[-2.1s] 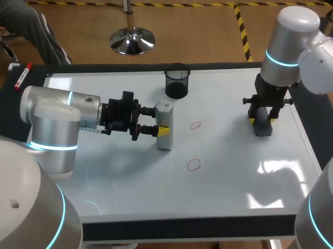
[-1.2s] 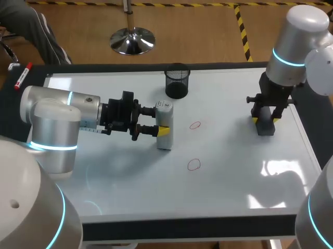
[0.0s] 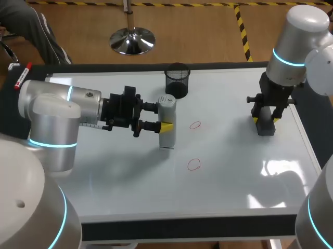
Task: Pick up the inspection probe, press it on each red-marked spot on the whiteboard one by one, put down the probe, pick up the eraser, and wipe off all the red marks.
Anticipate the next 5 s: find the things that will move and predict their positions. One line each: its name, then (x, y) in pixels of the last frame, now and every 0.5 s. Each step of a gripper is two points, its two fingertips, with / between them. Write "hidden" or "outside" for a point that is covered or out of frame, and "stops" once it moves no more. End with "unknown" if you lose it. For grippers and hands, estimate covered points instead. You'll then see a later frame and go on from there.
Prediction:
grey inspection probe: (167, 121) (165, 117) (161, 113) (146, 110) (131, 109) (119, 109) (106, 110) (94, 111) (88, 112) (81, 113) (80, 113)
robot's left gripper: (172, 112)/(173, 124) (173, 108)/(174, 120) (165, 103)/(166, 115) (152, 102)/(152, 114) (137, 99)/(137, 110) (124, 101)/(123, 112) (111, 100)/(112, 112) (97, 101)/(97, 113) (91, 102)/(91, 115) (84, 103)/(84, 115) (84, 103)/(84, 115)

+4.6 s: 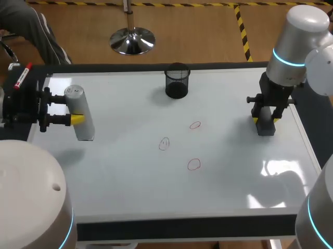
black whiteboard eraser: (265, 122) (265, 122) (264, 123) (260, 127) (249, 133) (231, 137) (214, 138) (197, 141) (181, 143) (168, 145) (158, 145)
robot's right gripper: (256, 122)/(269, 123) (256, 122)/(269, 123) (255, 122)/(269, 123) (251, 128)/(265, 129) (241, 132)/(255, 134) (223, 137)/(237, 139) (206, 138)/(221, 139) (189, 141)/(203, 141) (173, 143)/(188, 143) (161, 145)/(175, 145) (151, 146)/(166, 146)

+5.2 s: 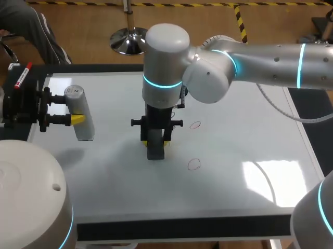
black whiteboard eraser: (155, 145) (149, 144) (151, 146) (162, 144) (170, 141) (169, 140) (161, 142) (152, 144) (163, 143) (174, 141) (176, 139)
robot's right gripper: (148, 146)/(162, 146) (142, 145)/(156, 146) (144, 147)/(158, 147) (154, 146)/(168, 146) (167, 142)/(181, 143) (160, 140)/(174, 140) (148, 142)/(162, 142) (145, 144)/(159, 144) (155, 143)/(169, 143) (167, 141)/(181, 142) (168, 138)/(182, 138)

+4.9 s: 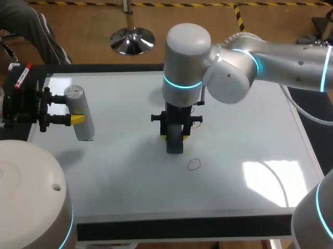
grey inspection probe: (80, 113) (80, 113) (80, 113) (80, 113) (80, 113) (80, 113) (80, 113) (80, 113) (80, 113) (81, 115) (88, 118)
black whiteboard eraser: (175, 139) (182, 138) (193, 138) (208, 140) (227, 142) (248, 149) (258, 151) (266, 151) (272, 151) stops
robot's left gripper: (84, 103)/(84, 115) (84, 103)/(84, 115) (84, 103)/(84, 115) (84, 103)/(84, 115) (84, 103)/(84, 115) (84, 103)/(84, 115) (84, 103)/(84, 115) (84, 103)/(84, 115) (84, 103)/(84, 115) (84, 104)/(85, 116) (90, 108)/(91, 121)
robot's right gripper: (167, 139)/(181, 140) (172, 136)/(186, 136) (185, 136)/(199, 137) (198, 139)/(213, 139) (217, 141)/(233, 142) (238, 148)/(254, 147) (255, 150)/(271, 149) (259, 149)/(275, 150) stops

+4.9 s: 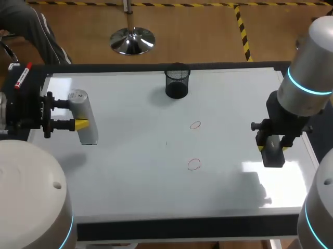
grey inspection probe: (84, 117) (104, 122) (122, 127) (135, 132) (151, 131) (168, 133) (178, 134) (188, 136) (194, 138) (193, 141) (194, 143)
robot's left gripper: (87, 107)/(88, 120) (108, 112)/(109, 126) (126, 116)/(127, 130) (140, 122)/(141, 136) (155, 121)/(156, 135) (172, 122)/(173, 135) (186, 121)/(187, 134) (195, 125)/(196, 138) (199, 128)/(201, 140) (197, 133)/(199, 146) (198, 136)/(200, 148)

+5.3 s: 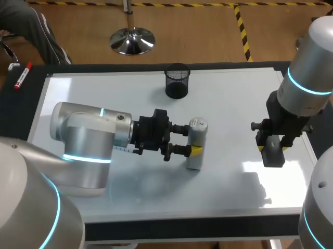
grey inspection probe: (197, 144) (196, 145) (196, 145) (196, 145) (196, 145) (196, 145) (196, 145) (195, 146) (195, 144) (193, 139) (191, 133)
robot's left gripper: (200, 136)/(202, 149) (199, 138)/(202, 151) (199, 138)/(202, 151) (199, 138)/(202, 151) (199, 138)/(202, 151) (199, 138)/(202, 151) (199, 138)/(202, 151) (198, 138)/(201, 151) (198, 136)/(201, 149) (198, 127)/(201, 141) (195, 124)/(198, 138)

